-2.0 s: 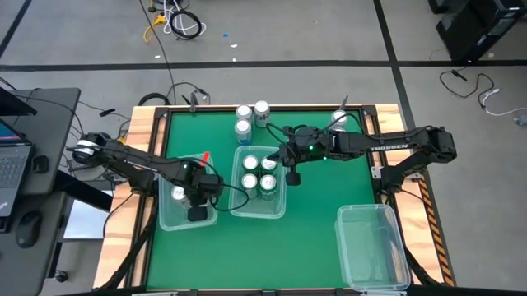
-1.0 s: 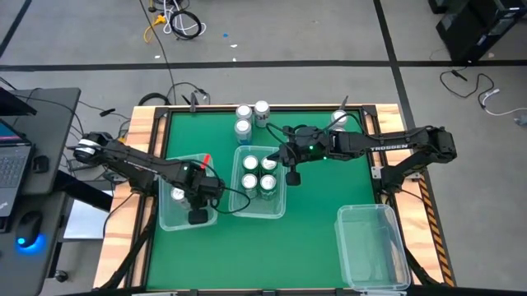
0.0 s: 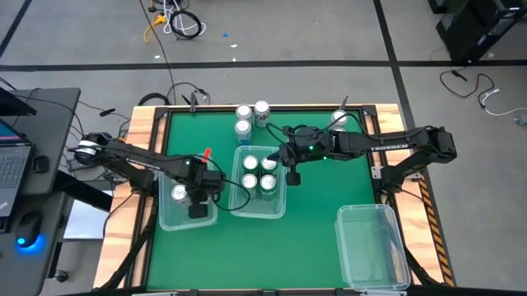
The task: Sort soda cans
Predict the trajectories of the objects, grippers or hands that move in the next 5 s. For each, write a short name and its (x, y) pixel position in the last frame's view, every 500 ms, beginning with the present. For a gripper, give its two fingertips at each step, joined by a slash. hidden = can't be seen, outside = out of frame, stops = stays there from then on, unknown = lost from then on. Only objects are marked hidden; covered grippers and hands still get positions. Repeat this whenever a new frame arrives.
clear plastic bin: (188, 192) (188, 192) (188, 192) (188, 192) (187, 192) (185, 188) (185, 183) stops
silver soda can: (182, 197) (182, 197) (182, 197) (182, 197) (181, 197) (179, 194) (179, 188) stops
robot's left gripper: (202, 200)/(202, 200) (204, 203)/(204, 203) (204, 206)/(204, 206) (203, 205)/(203, 205) (203, 205)/(203, 205) (200, 195)/(200, 195) (198, 184)/(198, 184) (197, 168)/(197, 168) (198, 153)/(198, 153) (209, 146)/(209, 146) (221, 144)/(221, 144)
robot's right gripper: (267, 159)/(267, 159) (267, 159)/(267, 159) (267, 159)/(267, 159) (267, 159)/(267, 159) (267, 159)/(267, 159) (267, 158)/(267, 158) (266, 158)/(266, 158) (266, 158)/(266, 158) (266, 158)/(266, 158) (268, 137)/(268, 137) (265, 113)/(267, 108)

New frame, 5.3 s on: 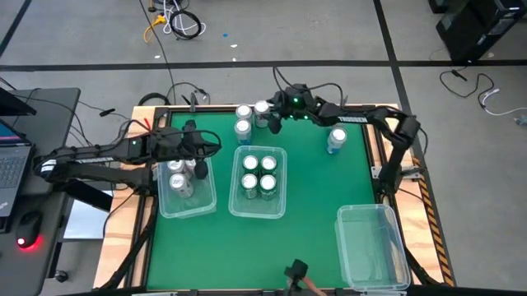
silver soda can: (262, 113) (262, 113) (261, 115) (264, 116) (265, 117) (250, 130) (214, 161) (201, 169) (198, 174) (201, 180) (205, 188)
robot's left gripper: (221, 146)/(221, 146) (221, 147)/(221, 147) (221, 148)/(221, 148) (221, 148)/(221, 148) (220, 147)/(220, 147) (205, 128)/(205, 128) (191, 110)/(191, 110) (177, 102)/(177, 102) (186, 113)/(186, 113) (198, 122)/(198, 122) (183, 134)/(183, 134)
robot's right gripper: (260, 113)/(266, 101) (255, 113)/(263, 100) (256, 113)/(263, 102) (259, 111)/(264, 103) (263, 110)/(267, 100) (252, 132)/(254, 119) (216, 162)/(215, 147) (194, 173)/(193, 159) (195, 173)/(195, 161) (198, 177)/(197, 165) (204, 193)/(202, 180)

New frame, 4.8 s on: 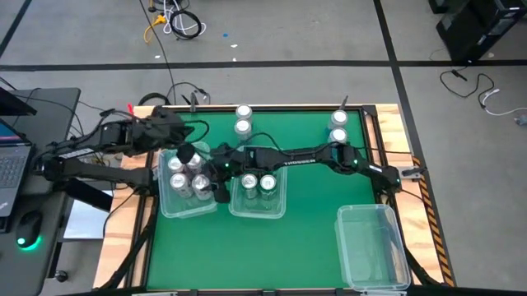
silver soda can: (203, 187) (207, 191) (207, 187) (206, 183) (206, 179) stops
silver soda can: (181, 186) (185, 187) (187, 188) stops
robot's left gripper: (195, 128)/(195, 128) (166, 145)/(166, 145) (164, 162)/(164, 162) (180, 162)/(180, 162) (181, 152)/(181, 152) (184, 149)/(184, 149) (188, 151)/(188, 151) (188, 151)/(188, 151) (204, 161)/(204, 161) (215, 197)/(215, 197) (211, 214)/(211, 214)
robot's right gripper: (201, 190)/(199, 177) (207, 193)/(205, 180) (208, 193)/(206, 180) (206, 186)/(205, 173) (205, 181)/(204, 168) (206, 181)/(205, 167) (208, 180)/(207, 166) (210, 179)/(209, 164) (223, 174)/(223, 173) (260, 172)/(260, 172) (276, 171)/(276, 171)

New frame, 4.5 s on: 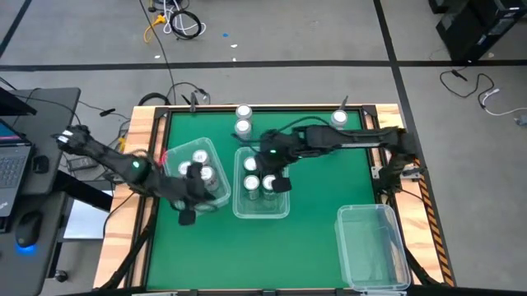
robot's left gripper: (215, 197)/(215, 197) (211, 214)/(211, 214) (188, 213)/(188, 213) (187, 191)/(187, 191) (193, 154)/(193, 154) (206, 148)/(206, 148) (211, 149)/(211, 149) (215, 146)/(215, 146) (208, 138)/(208, 138) (224, 160)/(224, 160) (227, 161)/(227, 161)
robot's right gripper: (260, 172)/(260, 172) (276, 171)/(276, 171) (285, 165)/(285, 165) (286, 158)/(286, 158) (285, 146)/(285, 146) (286, 146)/(286, 146) (288, 144)/(288, 144) (313, 154)/(313, 154) (337, 158)/(337, 158) (332, 140)/(335, 135) (328, 131)/(339, 122)

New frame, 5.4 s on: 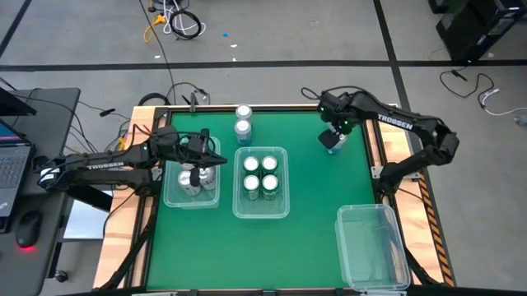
blue and silver soda can: (336, 141) (336, 142) (333, 145) (332, 144) (332, 144) (332, 142) (329, 143) (329, 142) (332, 163) (334, 184) (337, 206)
robot's right gripper: (331, 139)/(343, 129) (330, 140)/(340, 131) (327, 144)/(337, 135) (326, 144)/(336, 135) (321, 142)/(331, 132) (324, 144)/(335, 133) (319, 147)/(330, 135) (323, 145)/(334, 134) (320, 147)/(329, 138) (320, 159)/(329, 147) (338, 207)/(348, 195)

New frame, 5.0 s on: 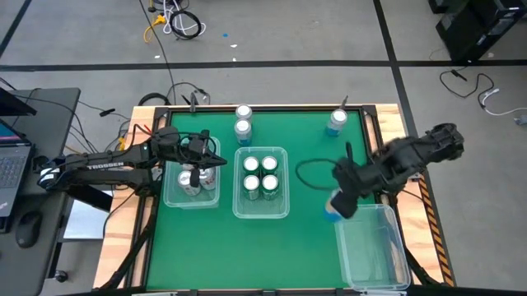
clear plastic bin: (372, 247) (372, 247) (354, 217) (341, 193) (338, 187) stops
blue and silver soda can: (337, 206) hidden hidden hidden hidden hidden (337, 174) stops
robot's right gripper: (338, 207)/(348, 195) (356, 228)/(369, 216) (332, 199)/(345, 189) (327, 172)/(339, 162) (333, 177)/(346, 168) (330, 181)/(342, 172) (331, 179)/(348, 167) (325, 169)/(340, 158) (326, 173)/(327, 173) (330, 172)/(331, 171) (324, 144)/(329, 140)

